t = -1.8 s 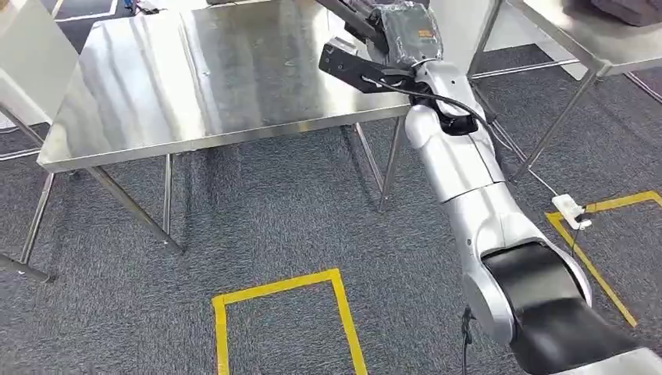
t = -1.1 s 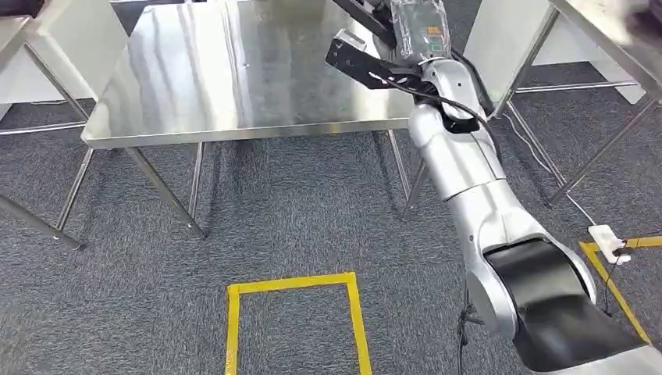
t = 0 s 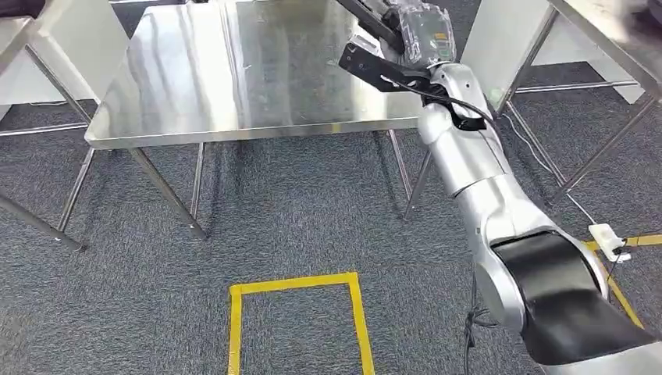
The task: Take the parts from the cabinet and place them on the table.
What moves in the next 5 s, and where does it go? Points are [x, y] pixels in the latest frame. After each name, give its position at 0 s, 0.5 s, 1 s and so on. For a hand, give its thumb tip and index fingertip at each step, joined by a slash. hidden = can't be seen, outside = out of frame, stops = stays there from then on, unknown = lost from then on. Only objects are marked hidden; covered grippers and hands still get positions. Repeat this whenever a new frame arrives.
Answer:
long black plastic panel: [404, 42] [416, 41] [427, 40] [439, 38] [417, 45] [407, 51] [400, 58] [400, 64] [406, 56] [394, 73] [377, 97]
five-fingered robot hand: [385, 36]/[389, 17] [396, 35]/[400, 15] [407, 33]/[411, 13] [418, 32]/[422, 11] [398, 39]/[402, 21] [390, 52]/[394, 34] [384, 58]/[388, 41] [386, 65]/[390, 49] [391, 53]/[395, 34] [377, 71]/[381, 52] [359, 97]/[363, 79]

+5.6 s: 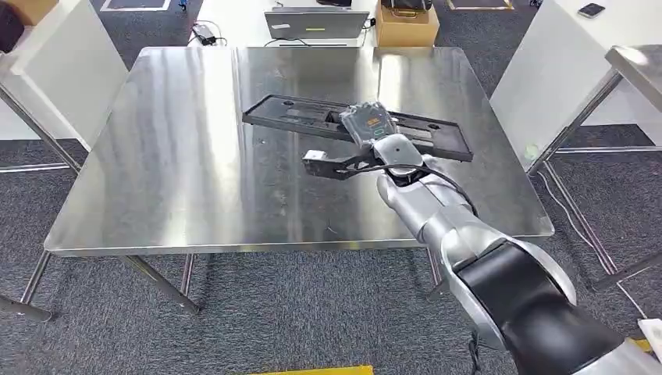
long black plastic panel: [357, 126] [347, 157] [341, 171] [339, 174] [344, 175] [341, 170] [341, 155] [349, 138] [347, 118] [351, 99] [344, 80]
five-fingered robot hand: [337, 128]/[340, 112] [333, 156]/[334, 138] [316, 172]/[320, 136] [298, 152]/[314, 95] [347, 205]/[367, 133] [384, 258]/[404, 174] [384, 266]/[406, 180] [403, 279]/[429, 192] [433, 294]/[463, 206] [445, 297]/[476, 211] [448, 292]/[479, 208]

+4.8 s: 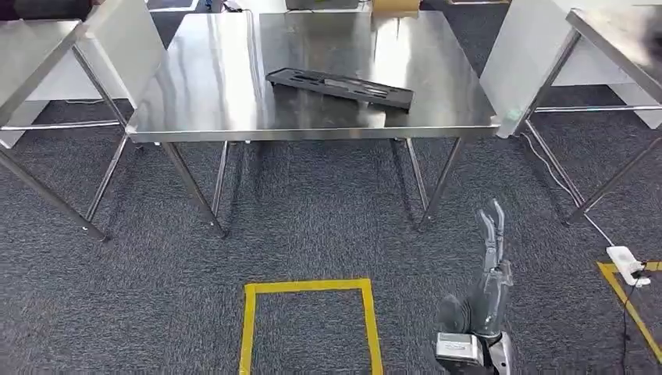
long black plastic panel: [340, 88] [351, 68] [339, 51] [335, 42] [331, 33] [331, 27] [333, 23] [366, 20] [420, 28] [474, 36] [528, 43]
five-fingered robot hand: [449, 295]/[480, 210] [447, 287]/[477, 205] [449, 288]/[478, 209] [452, 289]/[481, 211] [455, 290]/[483, 212] [449, 277]/[477, 205] [441, 260]/[468, 197] [439, 252]/[465, 196] [438, 256]/[463, 201] [437, 259]/[461, 206] [435, 263]/[458, 211]

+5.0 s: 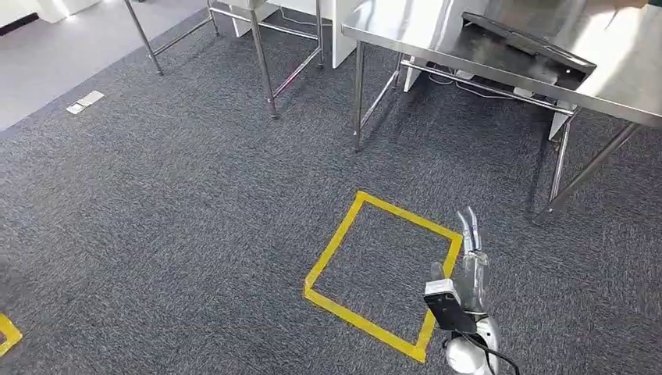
long black plastic panel: [528, 43] [597, 64] [658, 73] hidden hidden hidden hidden hidden hidden hidden hidden
five-fingered robot hand: [435, 263]/[458, 211] [410, 254]/[431, 201] [398, 255]/[419, 204] [401, 250]/[420, 200] [412, 256]/[429, 208] [411, 259]/[430, 211] [410, 262]/[430, 215] [411, 264]/[431, 217] [413, 266]/[434, 219] [416, 271]/[436, 224] [418, 275]/[438, 227]

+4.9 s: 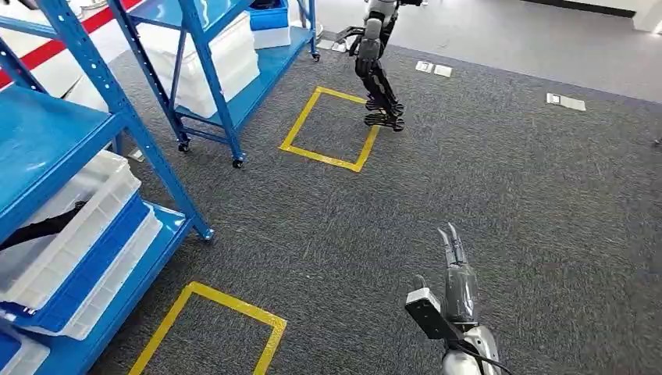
five-fingered robot hand: [418, 276]/[438, 228] [418, 274]/[438, 225] [421, 275]/[441, 227] [419, 275]/[440, 226] [409, 269]/[431, 220] [403, 258]/[424, 209] [391, 249]/[410, 201] [386, 244]/[405, 197] [383, 240]/[401, 194] [416, 271]/[437, 269] outside

